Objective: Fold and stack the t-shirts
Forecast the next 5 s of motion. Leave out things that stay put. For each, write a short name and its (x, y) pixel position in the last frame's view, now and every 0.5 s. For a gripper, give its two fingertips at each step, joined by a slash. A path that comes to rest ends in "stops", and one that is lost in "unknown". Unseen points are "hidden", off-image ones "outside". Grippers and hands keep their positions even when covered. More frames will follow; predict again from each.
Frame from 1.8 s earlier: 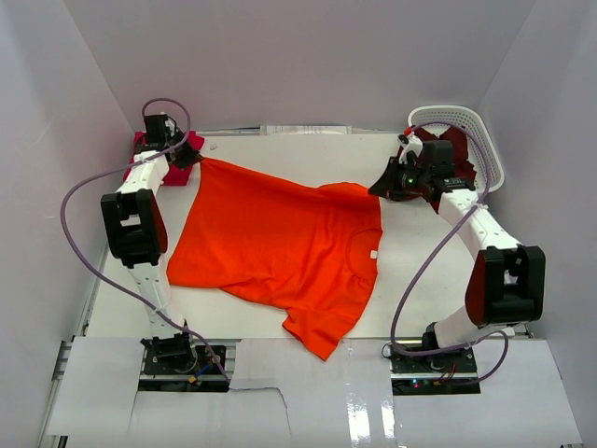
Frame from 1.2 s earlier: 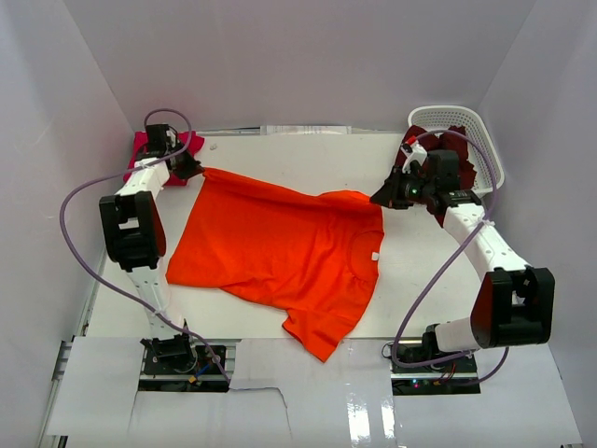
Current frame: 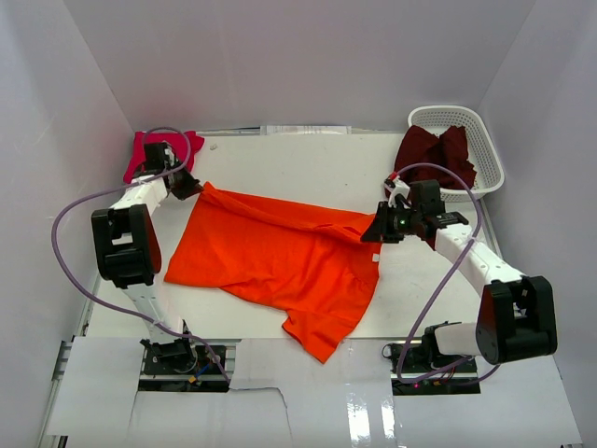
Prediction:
orange t-shirt: (284, 259) (283, 263) (283, 263) (283, 263) (283, 262) (287, 257) (293, 247) (298, 240) stops
robot's left gripper: (201, 188)/(201, 188) (198, 202)/(198, 202) (182, 211)/(196, 197) (196, 182)/(208, 170) (234, 190)/(245, 181) (234, 194)/(245, 185) (230, 190)/(242, 181) (224, 182)/(236, 173) (243, 144)/(256, 136) (298, 173)/(310, 165) (318, 179)/(328, 169)
robot's right gripper: (362, 238)/(362, 238) (359, 270)/(359, 270) (356, 259)/(371, 261) (362, 248)/(376, 250) (370, 244)/(373, 244) (368, 230)/(368, 230) (370, 203)/(370, 204) (374, 199)/(378, 200) (374, 183)/(392, 187) (348, 203)/(370, 207) (332, 215)/(353, 218)

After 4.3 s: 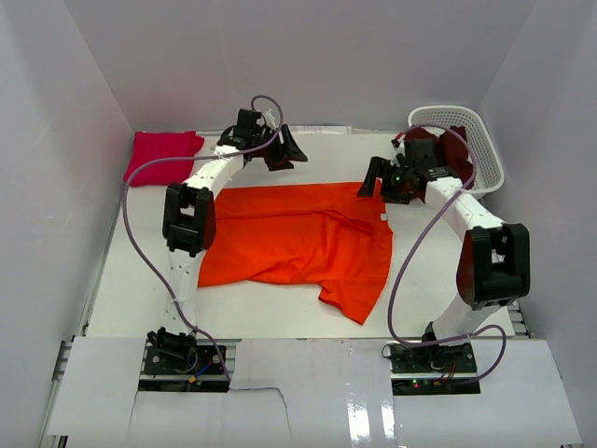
robot's left gripper: (293, 165)/(306, 158) (311, 178)/(321, 169) (326, 190)/(335, 180) (322, 205)/(331, 195) stops
robot's right gripper: (358, 195)/(381, 200) (334, 217)/(355, 221) (331, 216)/(353, 219) (331, 218)/(352, 221) (327, 218)/(348, 221) (318, 217)/(333, 221) (314, 225)/(325, 231) (325, 226)/(343, 230) (315, 244)/(336, 244) (315, 230)/(338, 231) (316, 229)/(339, 230)

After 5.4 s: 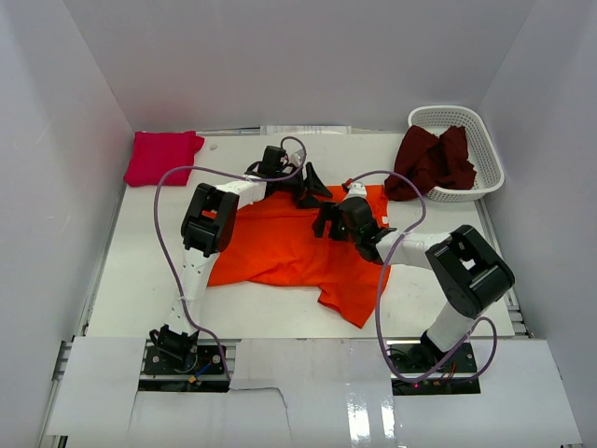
robot's right gripper: (315, 225)/(338, 226) (318, 220)/(342, 221) (311, 217)/(335, 218) (307, 218)/(330, 218) (302, 222)/(324, 223) (302, 222)/(323, 222) (322, 216)/(345, 217) (318, 223)/(341, 225) (308, 232)/(331, 231) (308, 229)/(332, 228) (306, 222)/(331, 221)

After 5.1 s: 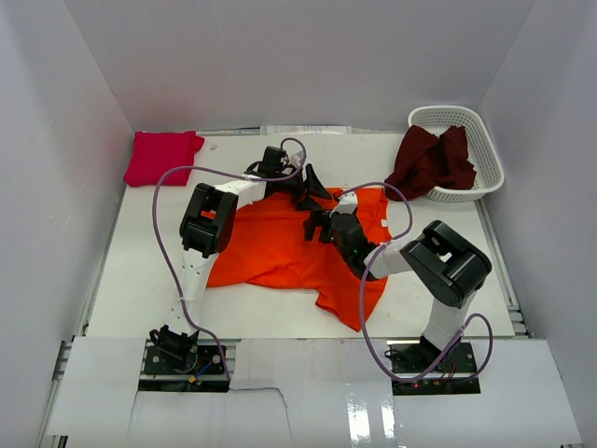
robot's right gripper: (306, 221)/(331, 220) (300, 212)/(317, 211) (303, 220)/(316, 220) (327, 213)/(345, 216) (350, 229)/(363, 237) (347, 240)/(358, 249) (347, 236)/(356, 242) (352, 234)/(360, 241) (355, 236)/(357, 237) (360, 241)/(361, 242) (359, 240)/(370, 246)

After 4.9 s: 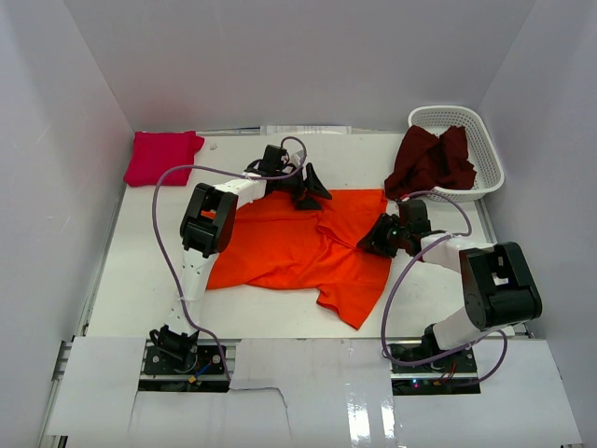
orange t-shirt: (296, 245) (296, 245) (296, 245) (296, 245) (296, 238) (296, 226) (297, 215) stops
robot's left gripper: (322, 208)/(332, 198) (320, 208)/(330, 197) (245, 211)/(258, 199) (232, 210)/(249, 203) (232, 208)/(249, 201) (236, 183)/(253, 176) (216, 165)/(237, 157) (200, 239)/(221, 228) (197, 239)/(215, 225) stops
robot's right gripper: (359, 245)/(366, 249) (365, 205)/(377, 210) (360, 200)/(370, 202) (363, 203)/(363, 203) (362, 207)/(362, 207) (366, 185)/(366, 185) (367, 163)/(380, 164) (348, 288)/(366, 286) (352, 297)/(368, 294) (354, 291)/(367, 288) (349, 289)/(360, 285)

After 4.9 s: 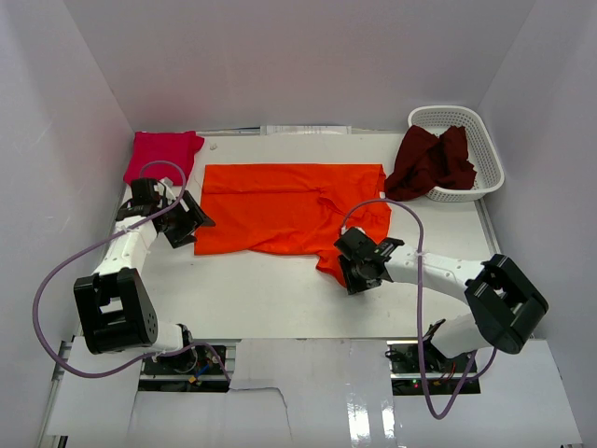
orange t-shirt: (297, 215) (297, 215) (301, 222) (302, 223) (302, 223) (302, 223) (303, 223) (304, 225) (306, 227) stops
robot's left gripper: (196, 238)/(214, 223) (197, 238)/(214, 223) (200, 243)/(217, 229) (202, 262)/(218, 247) (190, 262)/(207, 249) (195, 265)/(207, 256) (209, 259)/(209, 259) (207, 237)/(207, 237) (206, 235)/(208, 233) (202, 253)/(212, 242) (201, 254)/(210, 246)
robot's right gripper: (351, 290)/(363, 287) (355, 288)/(355, 288) (372, 296)/(372, 296) (374, 296)/(374, 296) (373, 296)/(373, 296) (373, 297)/(373, 297) (373, 296)/(373, 296) (379, 297)/(379, 297) (387, 303)/(387, 303) stops

